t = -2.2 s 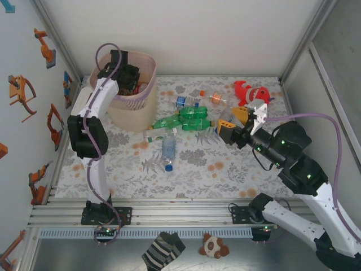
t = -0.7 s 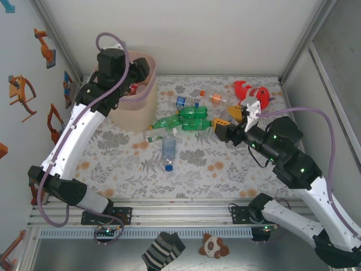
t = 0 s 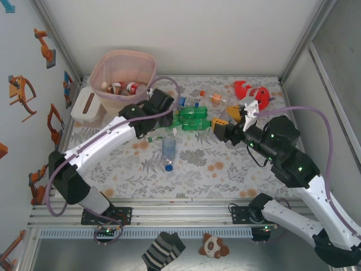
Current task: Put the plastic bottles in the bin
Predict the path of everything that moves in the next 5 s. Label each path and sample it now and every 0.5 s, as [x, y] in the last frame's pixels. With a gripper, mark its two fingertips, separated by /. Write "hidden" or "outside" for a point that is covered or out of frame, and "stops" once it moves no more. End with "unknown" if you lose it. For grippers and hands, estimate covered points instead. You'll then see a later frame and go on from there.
clear bottle with pale blue label and blue cap: [169, 152] [169, 152] [169, 152] [169, 152] [169, 141] [161, 111] [147, 75] [137, 61] [135, 76] [134, 85] [135, 85]
robot's left gripper: [153, 113]/[167, 115] [159, 135]/[175, 136] [163, 147]/[177, 148] [165, 146]/[175, 147] [164, 134]/[175, 135] [159, 107]/[171, 108] [140, 67]/[153, 68] [129, 48]/[142, 49] [132, 69]/[143, 70] [128, 84]/[138, 85] [132, 85]/[142, 85]

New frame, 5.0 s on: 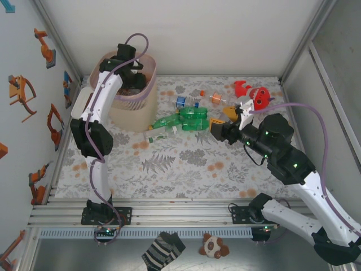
robot's left gripper: [132, 85]/[142, 86] [132, 86]/[146, 86] [129, 75]/[140, 74] [140, 72]/[151, 74] [163, 90]/[172, 100] [165, 111]/[171, 122] [163, 120]/[168, 131] [159, 127]/[164, 137] [160, 130]/[165, 138] [161, 133]/[165, 139] [164, 132]/[167, 137]

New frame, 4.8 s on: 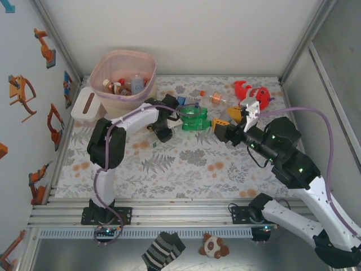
clear bottle with pale blue label and blue cap: [137, 85] [137, 85] hidden [137, 85] [137, 85] [137, 85] [137, 85] [137, 85] [137, 86] [133, 88] [129, 90]
clear bottle with green and white label: [160, 135] [168, 124] [170, 95] [155, 72] [131, 64] [119, 67] [118, 71] [120, 70] [122, 70] [125, 73] [128, 77]
robot's left gripper: [162, 133]/[165, 139] [169, 120]/[173, 125] [172, 92]/[176, 95] [153, 69]/[160, 70] [124, 59]/[132, 56] [108, 63]/[113, 57] [107, 73]/[112, 67] [113, 67]/[116, 61] [114, 65]/[118, 58] [123, 66]/[126, 59] [127, 79]/[128, 72]

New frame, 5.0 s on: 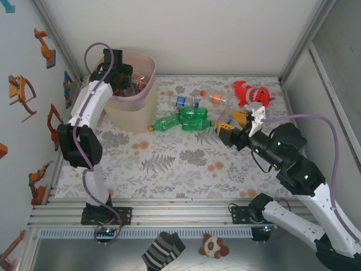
robot's left gripper: [128, 78]/[130, 72] [121, 77]/[121, 66] [116, 65]/[116, 56] [130, 67]/[130, 65] [133, 68]/[133, 67] [135, 67]/[135, 66] [128, 63]/[128, 60] [121, 60]/[123, 57] [119, 83]/[125, 82] [125, 108]/[132, 110] [125, 109]/[133, 111]
robot's right gripper: [218, 123]/[231, 114] [218, 123]/[231, 115] [218, 123]/[231, 115] [218, 123]/[230, 115] [218, 124]/[231, 115] [216, 122]/[229, 114] [213, 121]/[226, 113] [216, 114]/[232, 110] [226, 114]/[240, 115] [233, 118]/[247, 121] [233, 121]/[247, 126]

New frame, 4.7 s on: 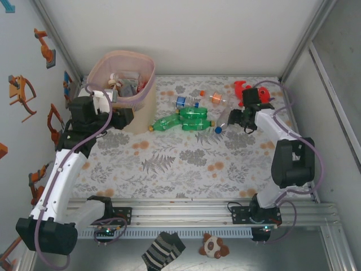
large clear bottle with white cap: [243, 116] [243, 116] [243, 115] [240, 111] [229, 100] [210, 94] [201, 96] [192, 99] [185, 92] [155, 77] [128, 71]
robot's left gripper: [125, 108]/[133, 110] [125, 109]/[133, 111] [126, 107]/[133, 108] [127, 102]/[135, 103] [147, 99]/[156, 102] [179, 97]/[185, 106] [192, 92]/[194, 106] [193, 94]/[195, 104] [189, 90]/[192, 99] [154, 73]/[162, 76] [109, 67]/[119, 64]
robot's right gripper: [233, 120]/[247, 124] [233, 121]/[246, 125] [234, 121]/[245, 125] [238, 120]/[248, 124] [221, 111]/[230, 110] [206, 110]/[212, 104] [194, 118]/[197, 109] [193, 117]/[196, 108] [193, 116]/[199, 104] [196, 114]/[205, 103] [196, 114]/[206, 102]

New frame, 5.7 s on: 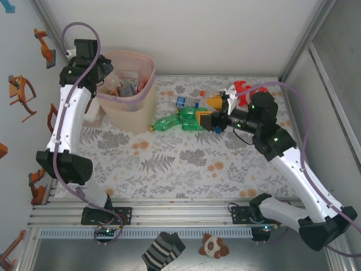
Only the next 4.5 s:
large clear bottle with white cap: [105, 77] [109, 82] stops
robot's left gripper: [95, 72]/[104, 65] [103, 81]/[111, 74] [98, 83]/[109, 72] [100, 73]/[108, 66] [112, 70]/[119, 66] [121, 77]/[131, 73] [118, 83]/[128, 80] [118, 90]/[128, 87] stops
robot's right gripper: [196, 113]/[206, 103] [196, 113]/[205, 103] [196, 113]/[205, 103] [196, 113]/[205, 103] [198, 111]/[208, 103] [206, 112]/[221, 108] [215, 113]/[232, 114] [220, 115]/[236, 119] [218, 116]/[232, 121] [219, 118]/[231, 122]

